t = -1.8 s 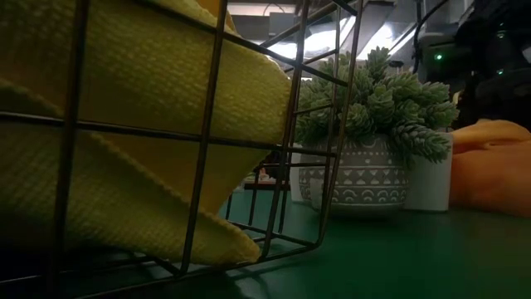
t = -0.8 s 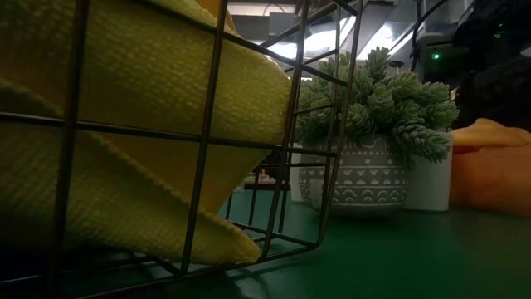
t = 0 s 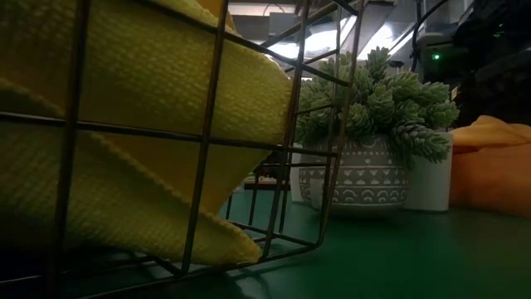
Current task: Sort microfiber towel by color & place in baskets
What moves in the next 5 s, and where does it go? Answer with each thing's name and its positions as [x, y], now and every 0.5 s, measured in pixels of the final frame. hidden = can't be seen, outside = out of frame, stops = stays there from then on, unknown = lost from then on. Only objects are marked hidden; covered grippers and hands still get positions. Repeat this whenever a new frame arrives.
wire basket: [167, 135] [172, 135] [176, 136] stops
yellow microfiber towel: [132, 128] [137, 128] [141, 128] stops
orange microfiber towel: [490, 135] [490, 135] [490, 132] [491, 127] [492, 125] stops

